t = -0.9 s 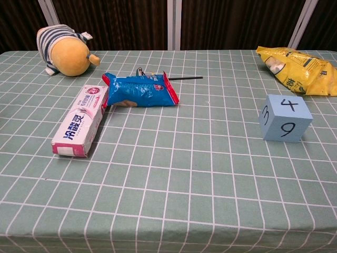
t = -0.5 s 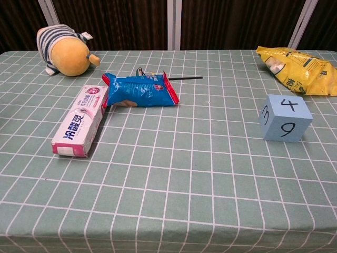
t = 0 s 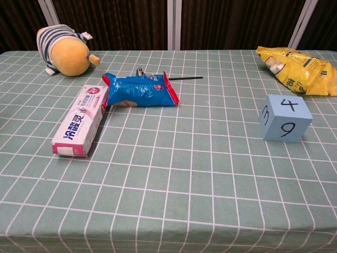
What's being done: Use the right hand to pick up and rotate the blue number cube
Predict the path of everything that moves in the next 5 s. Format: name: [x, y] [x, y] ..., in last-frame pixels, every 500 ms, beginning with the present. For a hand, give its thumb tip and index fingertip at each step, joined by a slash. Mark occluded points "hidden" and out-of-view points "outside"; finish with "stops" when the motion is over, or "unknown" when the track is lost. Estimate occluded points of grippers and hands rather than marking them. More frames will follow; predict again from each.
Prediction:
blue number cube: [285, 118] [285, 118] [285, 118] [278, 116] [264, 112] [254, 109] [248, 109] [242, 109] [240, 109] [247, 113] [253, 116]
black and silver robot hand: outside outside outside [334, 127]/[294, 99] [321, 117]/[271, 90] [298, 108]/[247, 89] [288, 109]/[234, 94] [279, 111]/[225, 97] [273, 110]/[222, 101] [275, 113]/[229, 111] [280, 115]/[236, 117]

